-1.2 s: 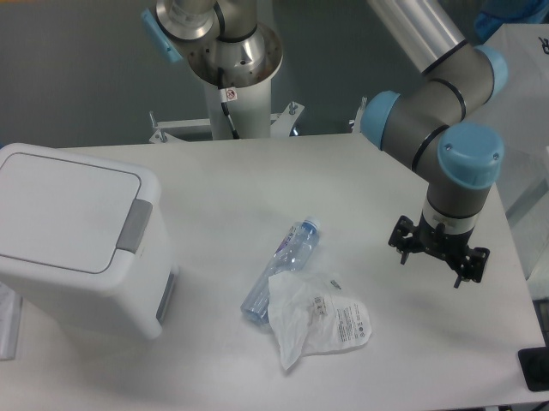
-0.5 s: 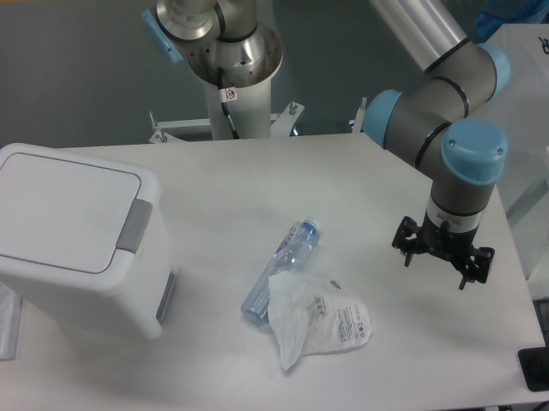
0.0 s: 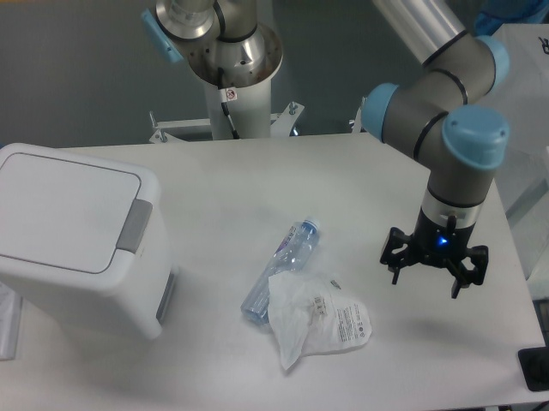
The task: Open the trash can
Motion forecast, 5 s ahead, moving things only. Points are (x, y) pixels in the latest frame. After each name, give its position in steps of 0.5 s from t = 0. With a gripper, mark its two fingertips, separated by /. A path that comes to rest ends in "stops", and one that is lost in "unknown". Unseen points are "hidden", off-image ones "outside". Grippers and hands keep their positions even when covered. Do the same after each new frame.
gripper: (459, 293)/(404, 280) (431, 288)/(371, 281) (360, 279)/(296, 266) (309, 275)/(243, 257) (289, 254)/(222, 237) (281, 250)/(215, 233) (255, 257)/(191, 237) (216, 261)/(154, 239) (208, 256)/(147, 233) (198, 248)/(138, 225) (198, 251)/(138, 228)

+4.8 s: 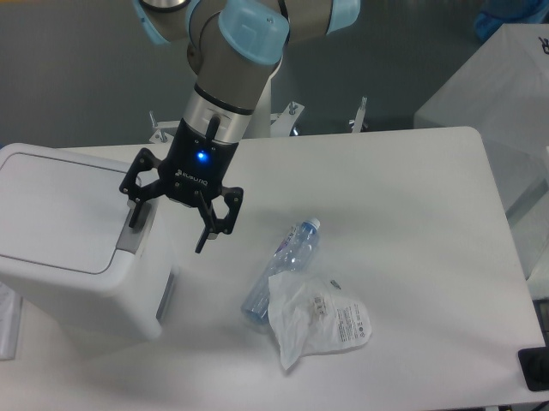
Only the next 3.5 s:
white trash can lid: (63, 212) (63, 212) (63, 212) (53, 205) (9, 171) stops
gripper: (198, 251)/(138, 228) (198, 251)/(138, 228) (198, 251)/(138, 228) (201, 256)/(140, 234) (200, 255)/(140, 232) (210, 251)/(145, 228) (300, 289)/(239, 271) (377, 299)/(317, 286)

